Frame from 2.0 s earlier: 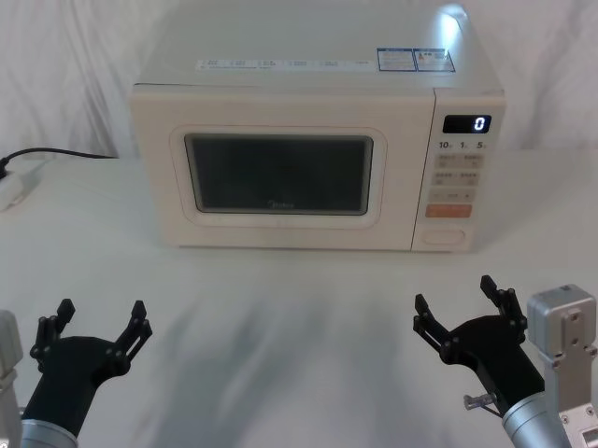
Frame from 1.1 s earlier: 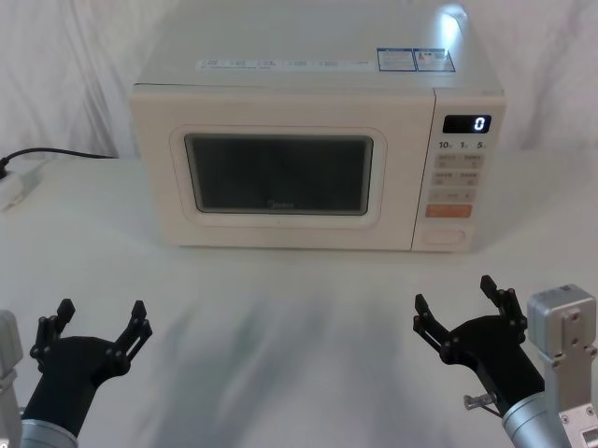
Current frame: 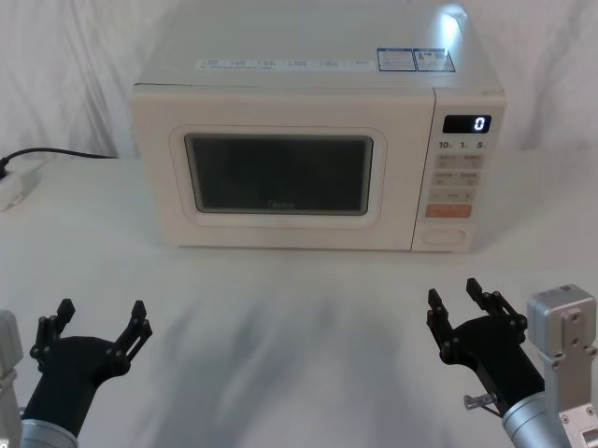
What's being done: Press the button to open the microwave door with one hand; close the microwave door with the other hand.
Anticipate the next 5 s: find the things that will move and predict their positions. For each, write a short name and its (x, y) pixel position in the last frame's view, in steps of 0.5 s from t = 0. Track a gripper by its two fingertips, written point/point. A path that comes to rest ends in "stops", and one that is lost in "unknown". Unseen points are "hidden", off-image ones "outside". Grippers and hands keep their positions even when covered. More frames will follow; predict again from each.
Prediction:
robot's right gripper: (431, 285)/(467, 277) (447, 285)/(455, 283) (451, 286)/(453, 285) (457, 272)/(459, 271) (459, 249)/(461, 248) (454, 238)/(455, 238) (449, 236)/(451, 236) (448, 236)/(449, 236) (444, 238)/(445, 238) (441, 231)/(443, 231) (442, 230)/(443, 230)

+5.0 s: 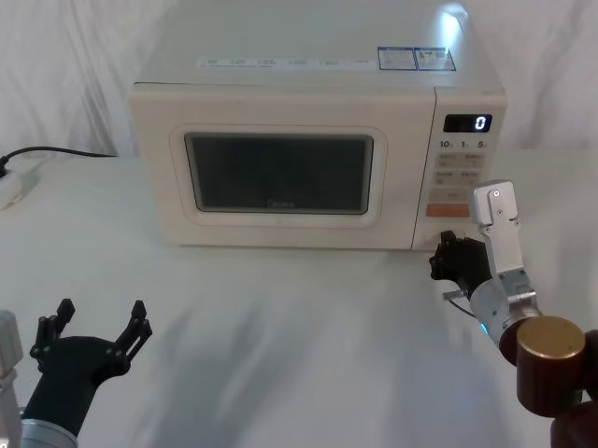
cream microwave door with window: (283, 168) (283, 168) (283, 168) (283, 167) (283, 177) (265, 209) (221, 251) (194, 265) stops
robot's right gripper: (442, 230)/(443, 230) (444, 229)/(445, 229) (444, 230)/(445, 230) (442, 228)/(444, 228) (439, 225)/(441, 225) (438, 223)/(440, 223) (442, 224)/(443, 224) (439, 237)/(440, 236) (448, 243)/(449, 242) (493, 245)/(495, 245) (535, 249)/(537, 249)

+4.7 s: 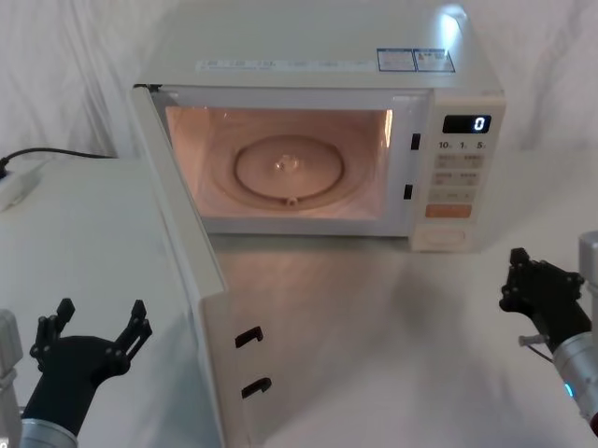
robot's left gripper: (66, 300)/(134, 300) (66, 300)/(134, 300) (66, 300)/(134, 300) (66, 300)/(134, 300) (66, 300)/(134, 300) (66, 300)/(134, 300) (66, 300)/(134, 300) (66, 300)/(134, 300) (66, 300)/(134, 300) (73, 299)/(128, 300) (88, 300)/(111, 301)
robot's right gripper: (517, 248)/(519, 247) (540, 250)/(542, 250) (524, 250)/(550, 249) (513, 251)/(566, 249) stops

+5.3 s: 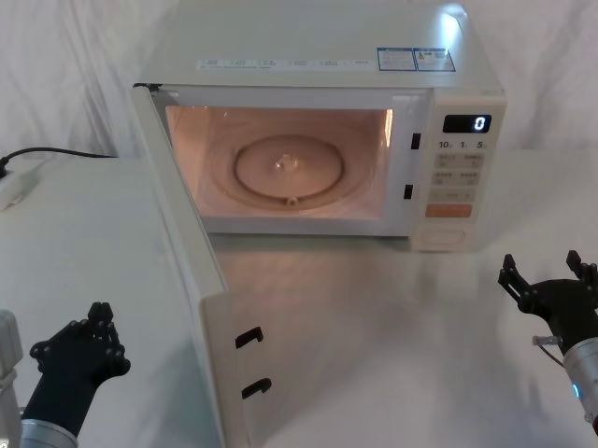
cream microwave door with window: (191, 265) (191, 265) (191, 265) (191, 265) (194, 264) (213, 256) (239, 239) (264, 219) (277, 202) (283, 188) (284, 178)
robot's left gripper: (96, 303)/(101, 303) (89, 306)/(91, 306) (83, 281)/(85, 281) (105, 246)/(107, 246) (147, 234)/(149, 234) (192, 215)/(193, 215) (221, 195)/(223, 195) (260, 174)/(262, 174) (278, 159)/(279, 160) (291, 141)/(292, 141) (302, 128)/(303, 129)

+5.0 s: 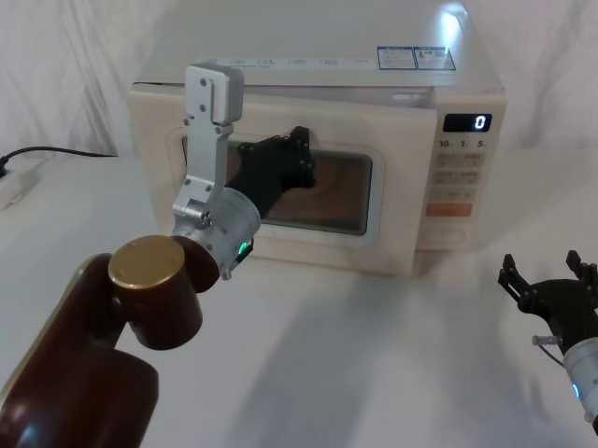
robot's left gripper: (302, 128)/(303, 129) (297, 123)/(298, 123) (291, 119)/(292, 119) (288, 120)/(290, 120) (283, 120)/(285, 121) (257, 128)/(260, 129) (191, 150)/(220, 156) (110, 204)/(167, 210) (80, 251)/(141, 253) (81, 278)/(141, 277) (81, 282)/(140, 280)

